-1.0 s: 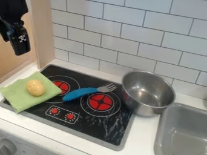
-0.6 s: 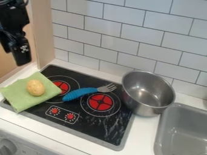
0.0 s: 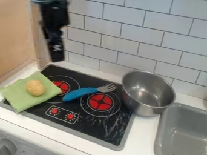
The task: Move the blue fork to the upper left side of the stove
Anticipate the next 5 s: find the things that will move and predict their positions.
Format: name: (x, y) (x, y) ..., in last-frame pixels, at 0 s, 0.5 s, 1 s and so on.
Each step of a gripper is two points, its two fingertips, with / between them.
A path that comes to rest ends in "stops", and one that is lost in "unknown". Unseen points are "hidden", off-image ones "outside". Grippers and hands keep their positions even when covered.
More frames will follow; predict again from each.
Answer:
blue-handled fork: (89, 92) (89, 92) (89, 92) (89, 92) (89, 92) (89, 95) (87, 88) (78, 62) (68, 55) (68, 63) (69, 69)
black robot gripper: (58, 61)/(52, 53) (72, 73)/(67, 64) (83, 91)/(76, 78) (91, 104)/(82, 88) (89, 107)/(82, 89) (87, 103)/(84, 94) (85, 94)/(82, 87) (75, 68)/(73, 62) (63, 60)/(63, 55) (62, 68)/(64, 62) (62, 73)/(66, 68)

